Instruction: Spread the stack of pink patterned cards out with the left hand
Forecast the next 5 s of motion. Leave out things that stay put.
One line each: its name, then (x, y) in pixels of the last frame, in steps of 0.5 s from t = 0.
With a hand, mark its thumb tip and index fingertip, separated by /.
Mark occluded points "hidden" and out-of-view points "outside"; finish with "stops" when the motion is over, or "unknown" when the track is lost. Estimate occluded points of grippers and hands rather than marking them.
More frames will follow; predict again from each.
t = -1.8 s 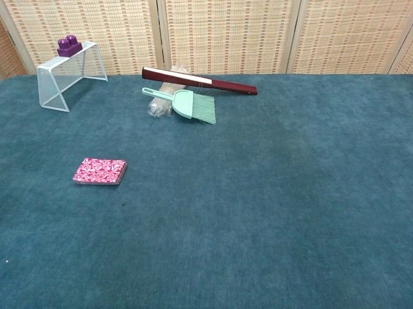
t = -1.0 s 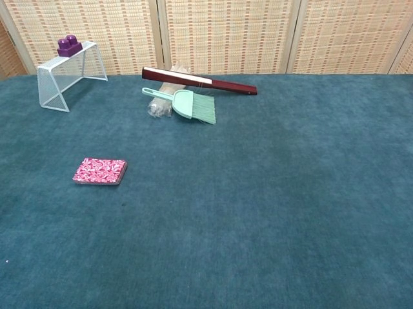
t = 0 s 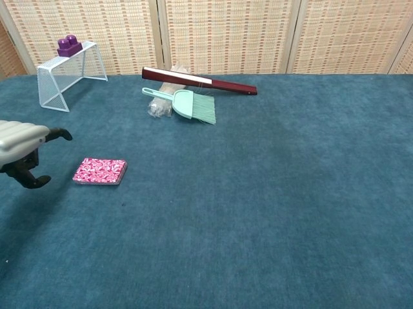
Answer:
pink patterned card packet: (100, 170) (100, 170) (100, 170) (100, 170) (100, 170) (102, 169) (104, 168) (105, 168) (107, 171) stops
left robot hand: (50, 178)/(71, 138) (79, 171)/(87, 158) (84, 181)/(96, 150) (90, 185)/(102, 151) (89, 183)/(100, 155) (90, 182)/(100, 156) (92, 181)/(101, 155) (92, 180)/(102, 154) (96, 183)/(106, 159) (99, 184)/(109, 161) (100, 186)/(112, 155)

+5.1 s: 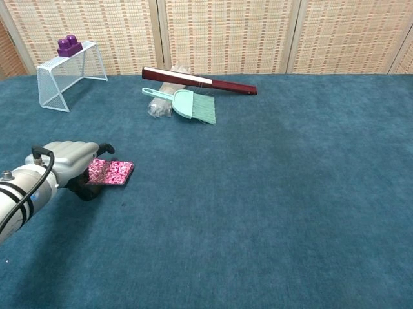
pink patterned card packet: (108, 172) (110, 173) (111, 167) (75, 152) (45, 156) (42, 163) (43, 165) hidden hidden hidden hidden
pink patterned card packet: (108, 173) (109, 173) (110, 173) (110, 173) (110, 173) (110, 173) (110, 173) (110, 173) (110, 173) (110, 173) (97, 169)
left robot hand: (100, 187)/(113, 153) (106, 186)/(117, 161) (107, 180)/(118, 155) (72, 166)/(84, 142) (41, 168)/(54, 145) (35, 172)/(49, 145) (59, 179)/(76, 147) (89, 188)/(106, 154) (99, 186)/(113, 158) (102, 186)/(116, 162) (88, 182)/(103, 157)

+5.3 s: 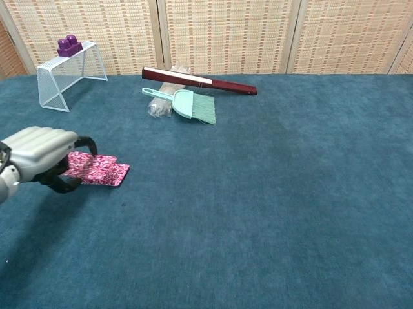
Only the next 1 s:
pink patterned card packet: (90, 167) (32, 180) (14, 193)
left robot hand: (80, 180)/(96, 154) (21, 194)/(38, 166) (0, 208)/(20, 176)

